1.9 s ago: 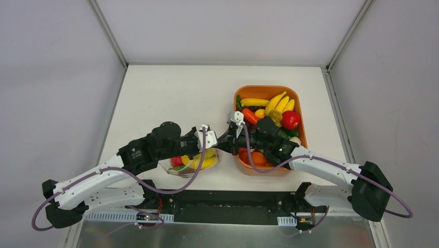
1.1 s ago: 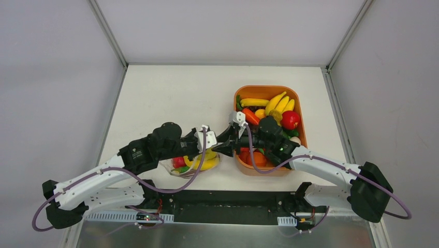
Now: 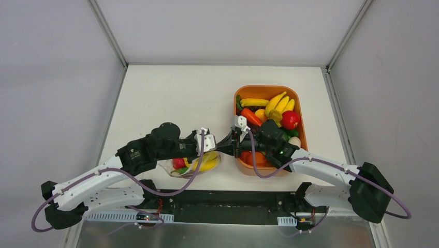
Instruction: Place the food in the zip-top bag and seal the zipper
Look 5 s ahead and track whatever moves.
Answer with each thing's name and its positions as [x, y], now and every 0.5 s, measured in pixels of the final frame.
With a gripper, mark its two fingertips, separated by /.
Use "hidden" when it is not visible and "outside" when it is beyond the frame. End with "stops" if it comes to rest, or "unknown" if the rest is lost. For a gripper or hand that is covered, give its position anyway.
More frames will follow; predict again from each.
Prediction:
clear zip-top bag of toy food: [193, 162] [194, 163] [195, 163] [195, 162] [195, 161] [195, 161] [195, 162] [199, 160] [203, 155] [203, 153] [204, 149]
robot's left gripper: [214, 148]/[214, 148] [211, 148]/[211, 149] [217, 151]/[217, 151] [214, 149]/[214, 149] [200, 148]/[200, 148] [206, 150]/[206, 150] [209, 152]/[209, 153] [200, 148]/[200, 149] [188, 147]/[188, 148] [177, 150]/[178, 151] [168, 148]/[173, 153]
robot's right gripper: [212, 147]/[212, 147] [212, 151]/[213, 144] [213, 153]/[213, 150] [213, 148]/[213, 148] [213, 144]/[213, 144] [214, 156]/[215, 140] [213, 152]/[213, 149] [212, 144]/[212, 144] [215, 134]/[215, 134] [219, 129]/[219, 129] [221, 128]/[221, 128]

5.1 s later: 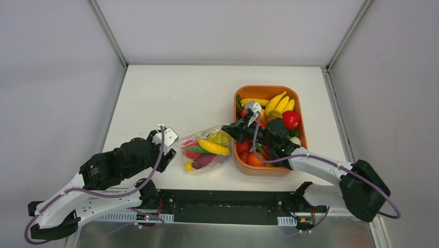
clear zip-top bag of toy food: [204, 149] [197, 135] [192, 123] [195, 159] stops
orange bin of toy produce: [270, 129] [270, 129] [270, 129] [270, 129] [271, 129] [271, 129] [271, 129] [271, 129] [272, 129] [279, 118] [284, 110]
robot's left gripper: [166, 145]/[174, 154] [152, 132]/[172, 143] [152, 131]/[172, 140] [159, 129]/[179, 138] [162, 130]/[184, 139] [158, 128]/[180, 133] [150, 125]/[171, 124] [151, 128]/[172, 127] [148, 131]/[169, 129] stops
robot's right gripper: [221, 127]/[221, 127] [205, 112]/[205, 112] [204, 129]/[204, 129] [205, 149]/[207, 138] [214, 133]/[223, 126] [218, 129]/[227, 121] [234, 108]/[252, 101] [208, 156]/[213, 144] [225, 200]/[229, 186] [236, 177]/[247, 165] [238, 153]/[252, 144]

